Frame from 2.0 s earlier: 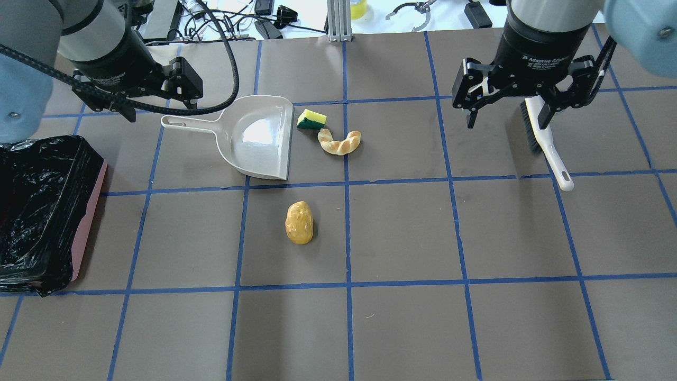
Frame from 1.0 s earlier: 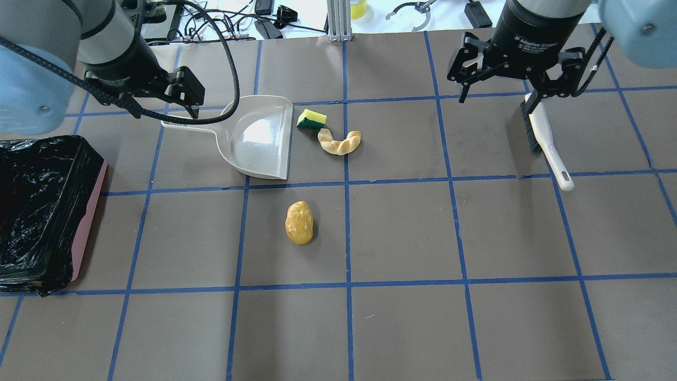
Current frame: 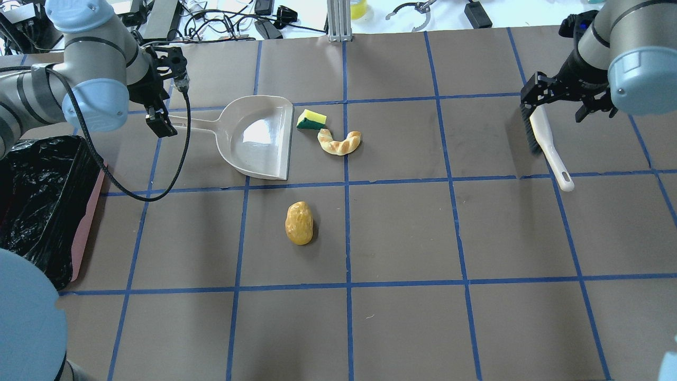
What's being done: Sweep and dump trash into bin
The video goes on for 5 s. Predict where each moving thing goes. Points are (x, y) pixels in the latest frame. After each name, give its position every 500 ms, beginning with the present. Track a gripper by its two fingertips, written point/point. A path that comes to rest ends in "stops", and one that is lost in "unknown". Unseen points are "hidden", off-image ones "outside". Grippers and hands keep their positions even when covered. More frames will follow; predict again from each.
white hand brush: (545, 139) (545, 139) (545, 139) (545, 139) (545, 139) (547, 137) (532, 117) (468, 116) (414, 131) (371, 138) (338, 139)
croissant: (340, 143) (340, 143) (340, 143) (340, 143) (340, 143) (340, 143) (340, 143) (340, 143) (340, 143) (334, 142) (316, 138)
robot's left gripper: (167, 102)/(174, 135) (178, 95)/(176, 128) (184, 99)/(180, 130) (186, 101)/(182, 132) (185, 105)/(183, 135) (188, 119)/(187, 133) stops
robot's right gripper: (528, 113)/(574, 119) (532, 140)/(574, 145) (532, 157)/(570, 159) (539, 168)/(568, 169) (543, 170)/(568, 170) (550, 170)/(561, 170) (538, 150)/(550, 150) (467, 150)/(478, 150) (405, 166)/(417, 167) (363, 168)/(374, 168) (336, 172)/(346, 173)

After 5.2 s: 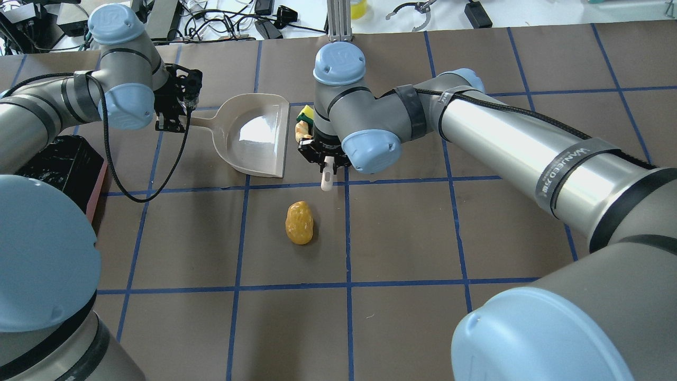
beige dustpan: (244, 133) (244, 133) (244, 133) (243, 133) (240, 138) (235, 160) (230, 195) (231, 205) (233, 214) stops
white hand brush: (328, 139) (296, 139) (279, 145) (274, 148) (308, 160) (341, 211) (337, 264) (312, 257) (285, 250) (259, 248) (253, 244)
yellow-green sponge: (308, 116) hidden hidden hidden hidden (267, 141) (261, 173) hidden hidden hidden (251, 195)
croissant: (306, 135) (274, 126) hidden hidden (254, 134) (251, 157) (245, 188) hidden hidden hidden hidden
robot's left gripper: (184, 122)/(182, 133) (183, 121)/(181, 132) (183, 120)/(181, 131) (182, 119)/(180, 131) (178, 121)/(176, 133) (172, 142)/(169, 154) (163, 180)/(159, 193) (164, 197)/(161, 211) stops
robot's right gripper: (321, 170)/(332, 171) (288, 169)/(298, 171) (263, 173)/(273, 175) (255, 176)/(266, 179) (291, 180)/(302, 183) (332, 235)/(344, 239) (323, 288)/(336, 291) (307, 300)/(320, 301) (274, 285)/(286, 287) (240, 280)/(252, 283) (238, 279)/(250, 282)

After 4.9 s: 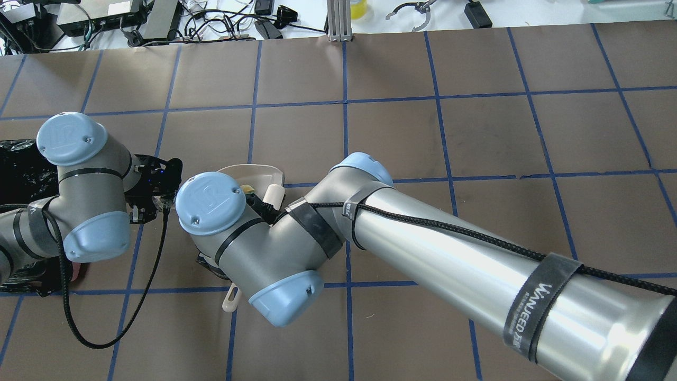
beige dustpan: (232, 212) (215, 199) (177, 172) (123, 150) (29, 159) hidden hidden hidden (33, 88) (133, 81) (194, 88)
white hand brush: (251, 247) (273, 228) (307, 200) (351, 171) (443, 138) (518, 121) (555, 120) (554, 134) (551, 141) stops
yellow-green sponge: (251, 195) hidden hidden (138, 142) (36, 153) hidden hidden (38, 207) (45, 207) stops
croissant: hidden hidden hidden (118, 150) (43, 155) hidden hidden (39, 179) stops
yellow-brown potato: hidden hidden hidden (132, 172) (54, 177) hidden (21, 230) hidden hidden hidden hidden
robot's left gripper: (165, 197)/(162, 211) (166, 196)/(163, 210) (145, 179)/(144, 193) (43, 159)/(43, 174) outside outside outside outside outside (51, 56)/(52, 73) (147, 93)/(146, 106)
robot's right gripper: (236, 279)/(248, 283) (249, 268)/(262, 270) (275, 248)/(288, 250) (335, 208)/(348, 210) (435, 171)/(448, 172) (534, 152)/(547, 153) (562, 153)/(574, 152) (560, 168)/(571, 167) (557, 173)/(568, 172) (557, 175)/(568, 175) (553, 170)/(579, 168)

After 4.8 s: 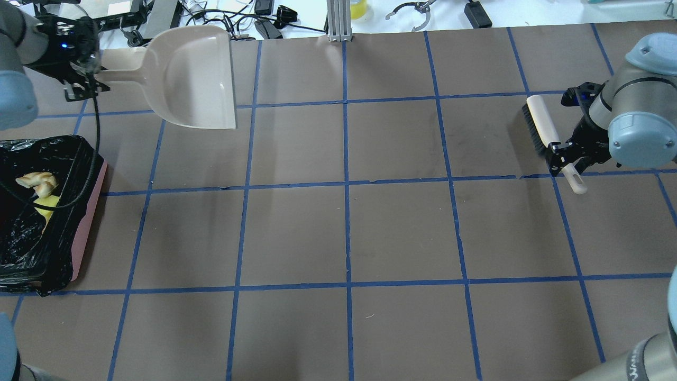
beige dustpan: (185, 77) (204, 99) (222, 121) (234, 131) stops
robot's left gripper: (108, 76)/(109, 91) (161, 107)/(159, 120) (167, 121)/(165, 132) (171, 121)/(169, 133) (177, 121)/(175, 133) (179, 116)/(176, 138) (178, 97)/(173, 131) (155, 100)/(165, 136) (141, 111)/(175, 135) (160, 120)/(209, 128) (162, 124)/(214, 121)
robot's right gripper: (555, 174)/(572, 173) (556, 159)/(587, 157) (552, 131)/(592, 132) (498, 101)/(547, 104) (494, 115)/(555, 116) (481, 122)/(543, 120) (475, 101)/(535, 99) (475, 97)/(535, 96) (474, 100)/(534, 100) stops

